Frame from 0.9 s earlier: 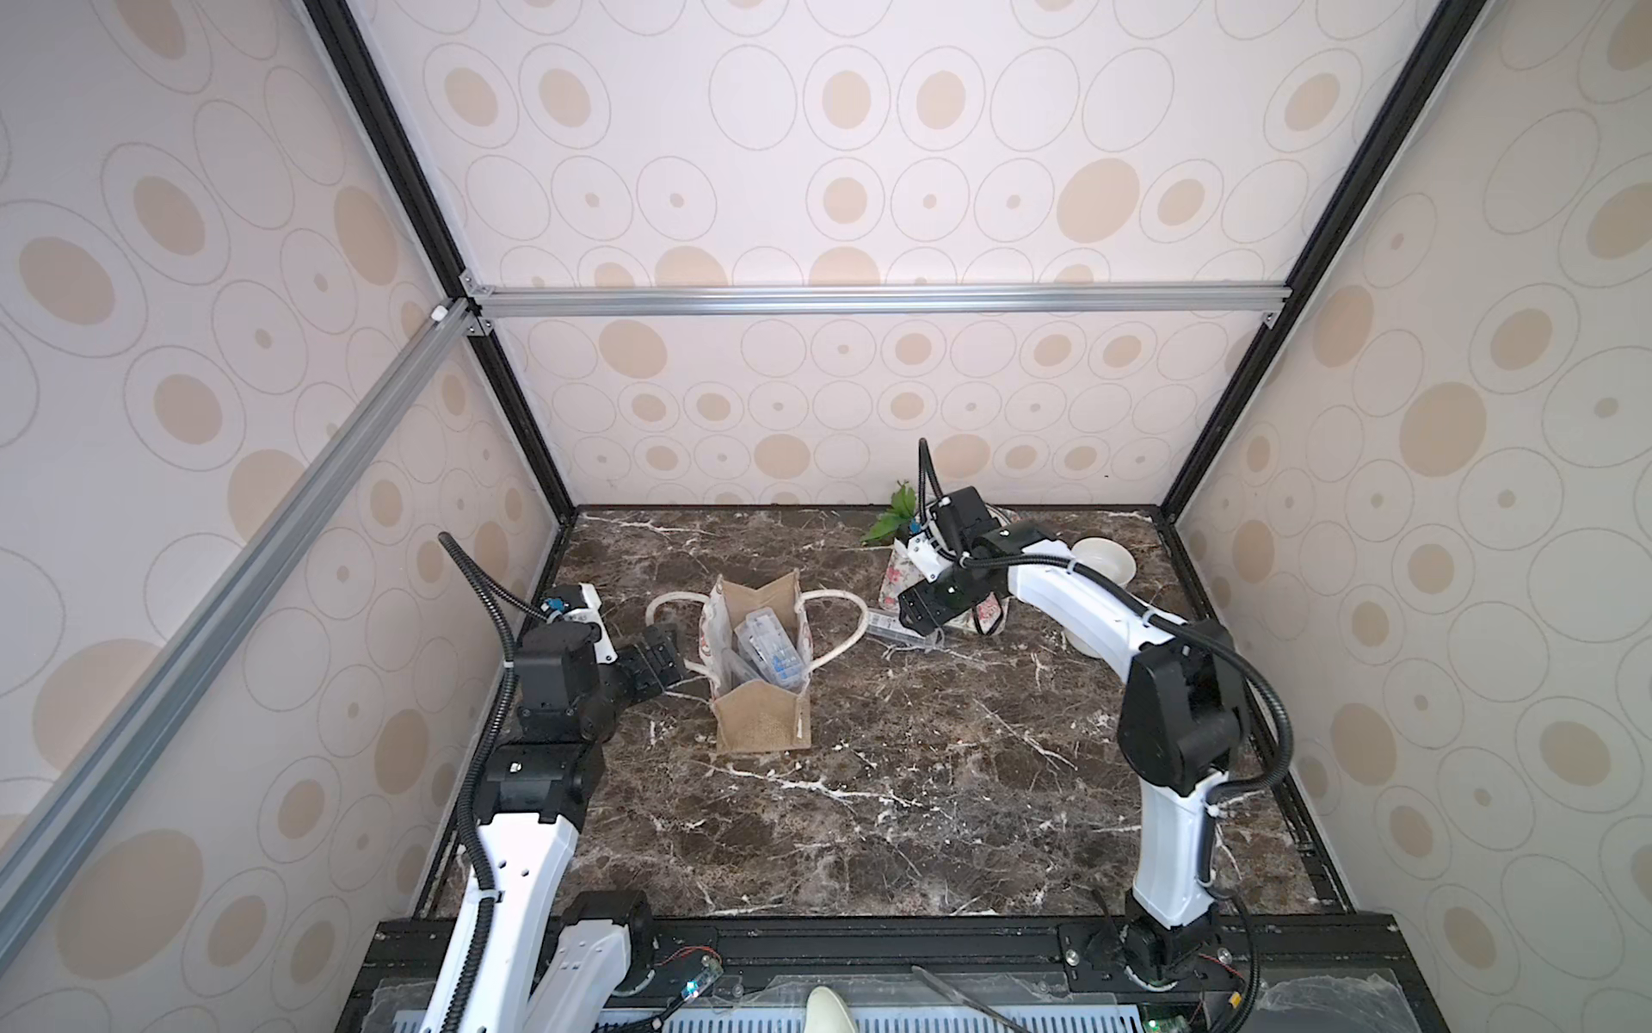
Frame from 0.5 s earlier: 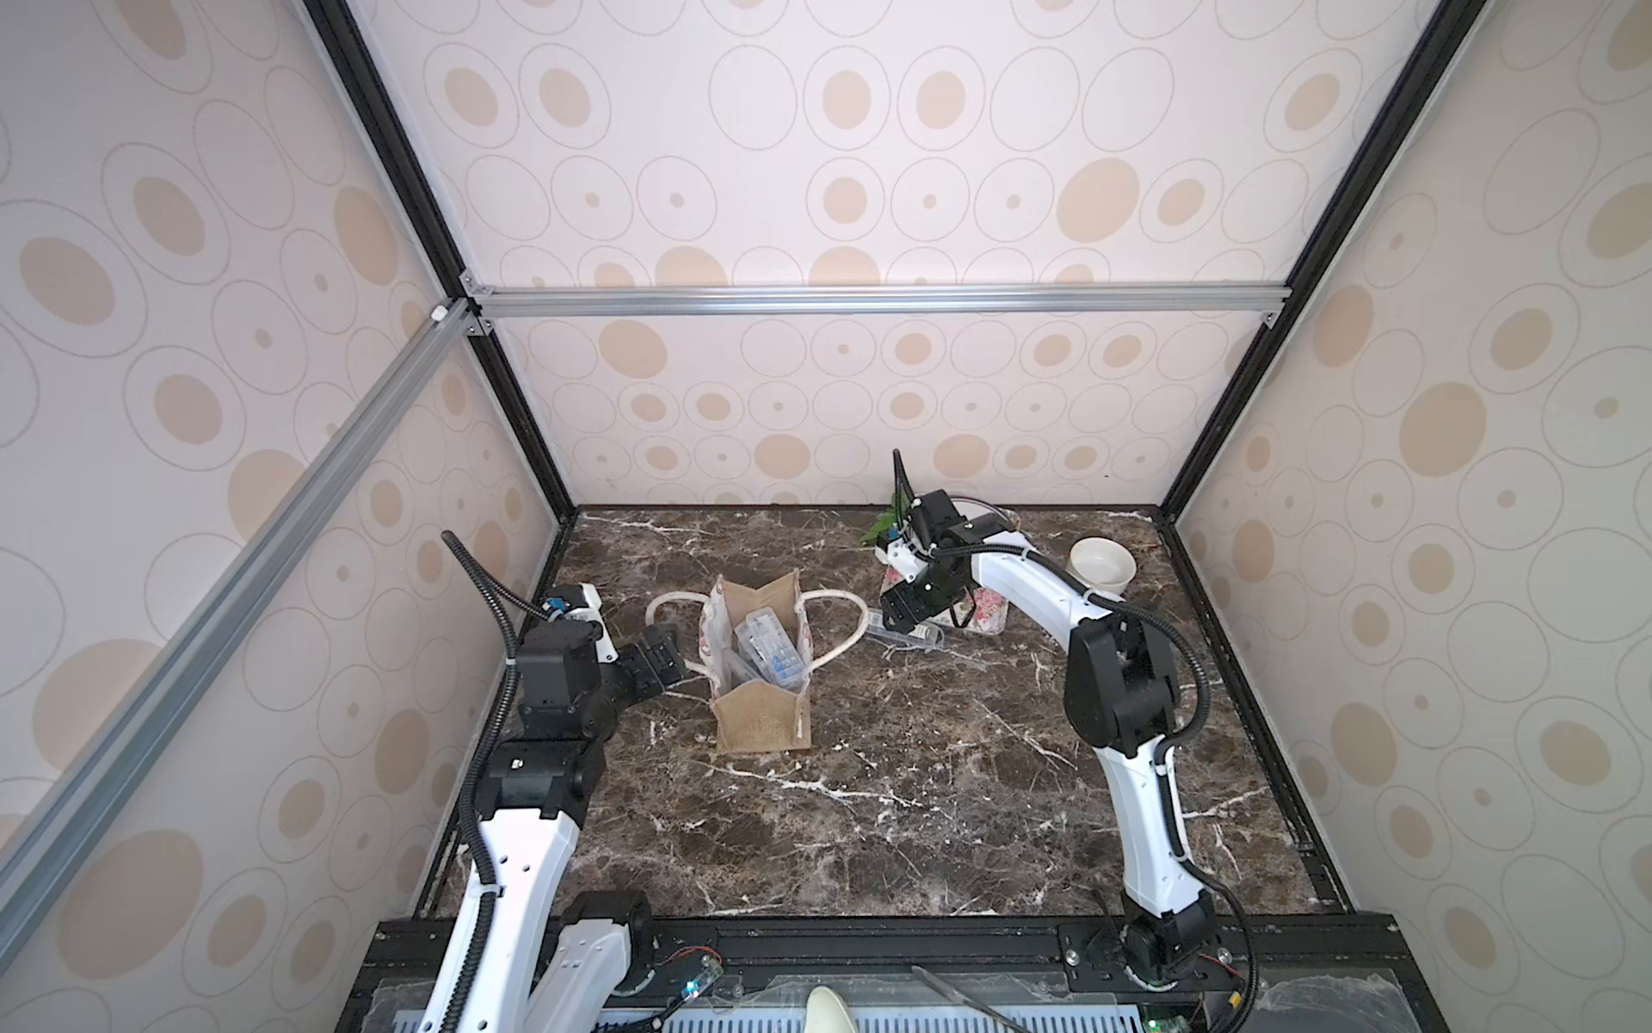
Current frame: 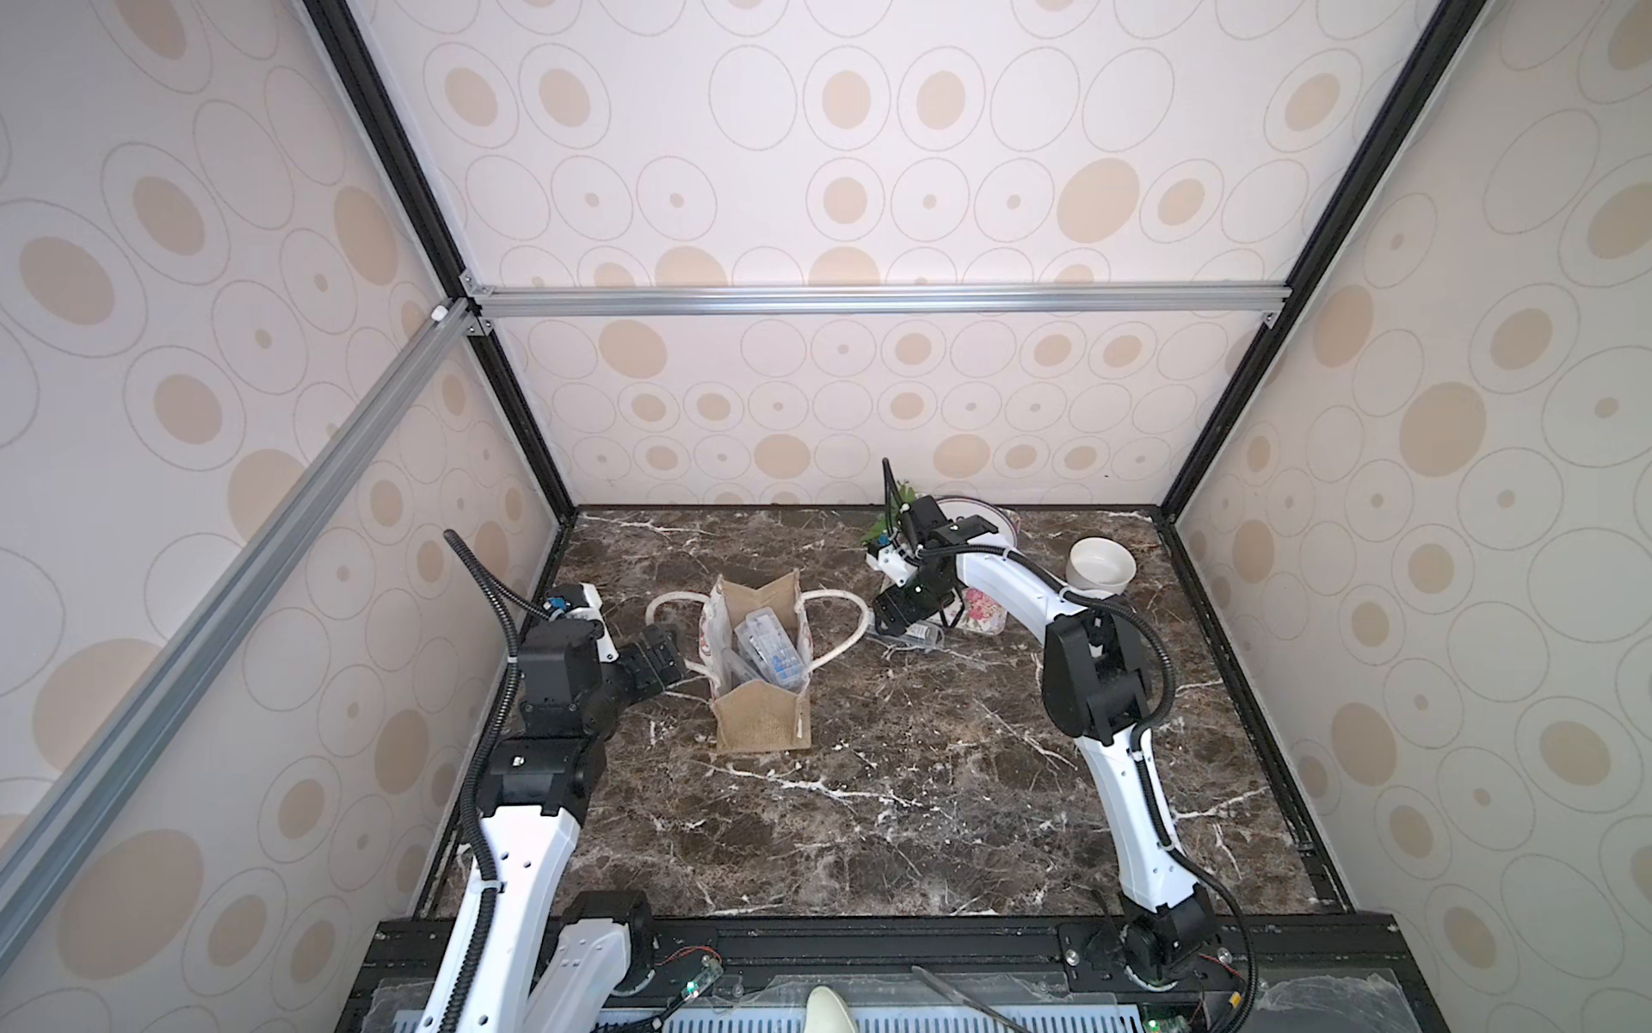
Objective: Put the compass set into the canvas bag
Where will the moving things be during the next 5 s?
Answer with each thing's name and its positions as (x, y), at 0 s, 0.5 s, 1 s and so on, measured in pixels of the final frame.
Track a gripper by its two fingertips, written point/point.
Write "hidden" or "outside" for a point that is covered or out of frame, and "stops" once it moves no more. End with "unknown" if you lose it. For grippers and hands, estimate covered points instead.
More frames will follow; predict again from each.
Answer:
clear plastic compass set case: (903, 638) (906, 648) (901, 663) (903, 664) (903, 666) (896, 677) (894, 677) (901, 665) (883, 600) (756, 621) (727, 630)
right gripper: (888, 640)/(878, 622) (885, 653)/(875, 634) (885, 670)/(875, 652) (890, 674)/(880, 656) (888, 679)/(880, 659) (880, 690)/(898, 674) (880, 687)/(900, 674) (890, 677)/(910, 665) (879, 627)/(900, 614) (753, 646)/(774, 631) (725, 653)/(746, 638)

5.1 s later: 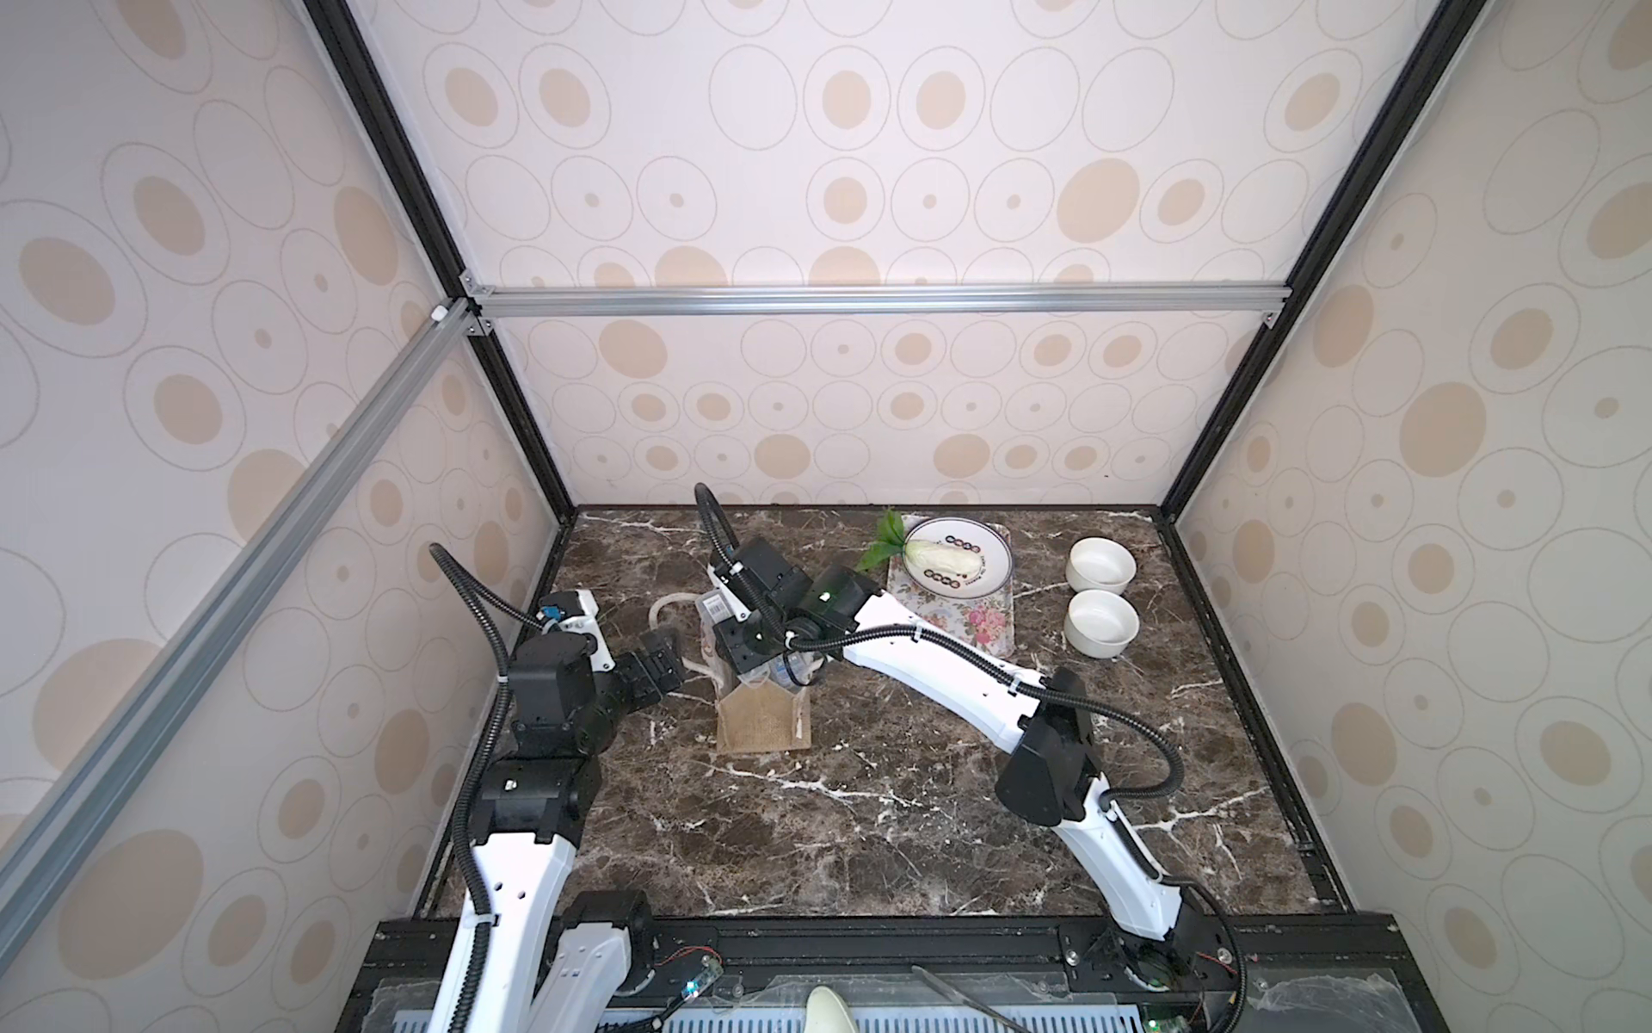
left gripper: (687, 674)/(679, 656) (687, 675)/(679, 656) (687, 677)/(679, 659) (679, 673)/(671, 655) (638, 653)/(630, 635) (653, 731)/(643, 710) (692, 708)/(681, 690) (702, 697)/(689, 684) stops
right gripper: (725, 653)/(746, 638) (729, 641)/(750, 628) (732, 645)/(754, 633) (765, 650)/(785, 637) (936, 634)/(939, 608) (1045, 700)/(1043, 674) (1045, 692)/(1045, 671) stops

